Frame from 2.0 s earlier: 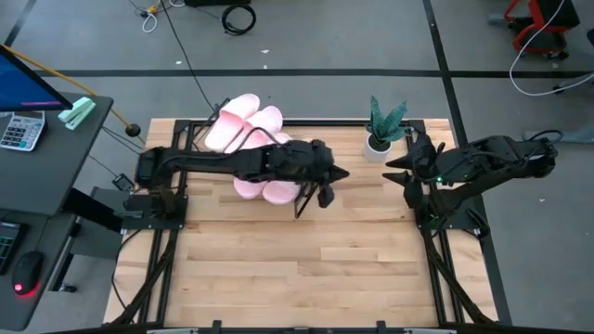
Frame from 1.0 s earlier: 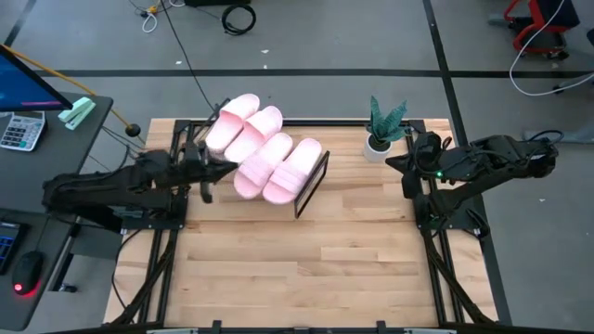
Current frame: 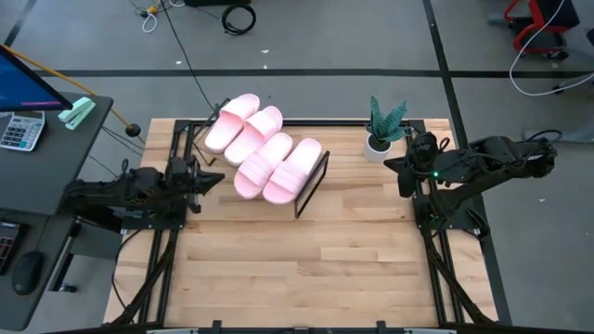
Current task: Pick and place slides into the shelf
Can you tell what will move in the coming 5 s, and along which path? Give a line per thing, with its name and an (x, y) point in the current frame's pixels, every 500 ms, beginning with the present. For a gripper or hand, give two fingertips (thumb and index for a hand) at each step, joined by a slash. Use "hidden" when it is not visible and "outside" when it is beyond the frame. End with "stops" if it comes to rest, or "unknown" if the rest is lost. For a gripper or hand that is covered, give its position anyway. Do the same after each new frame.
robot's left gripper: (225, 176)/(225, 176) (223, 177)/(223, 177) (228, 180)/(228, 180) (231, 185)/(231, 185) stops
robot's right gripper: (384, 163)/(384, 163) (383, 163)/(383, 163) (385, 163)/(385, 163) (385, 164)/(385, 164) (390, 164)/(390, 164) (391, 172)/(391, 172) (382, 177)/(382, 177) (395, 168)/(395, 168) (379, 179)/(379, 179) (377, 174)/(377, 174) (378, 171)/(378, 171)

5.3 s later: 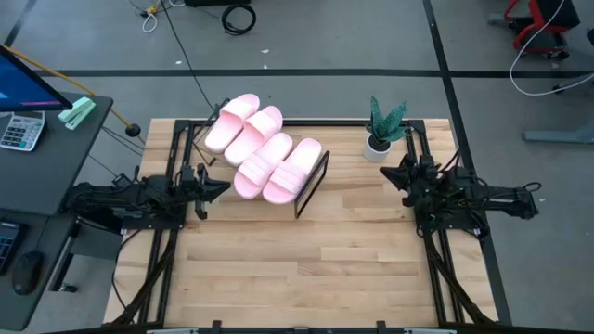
robot's right gripper: (380, 169)/(380, 169) (379, 169)/(379, 169) (374, 180)/(374, 180) (371, 183)/(371, 183) stops

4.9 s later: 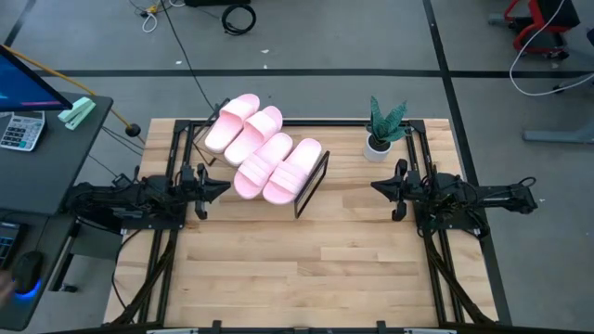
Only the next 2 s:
human hand: (0, 289)/(6, 274) (1, 283)/(14, 266) (1, 280)/(19, 262) stops

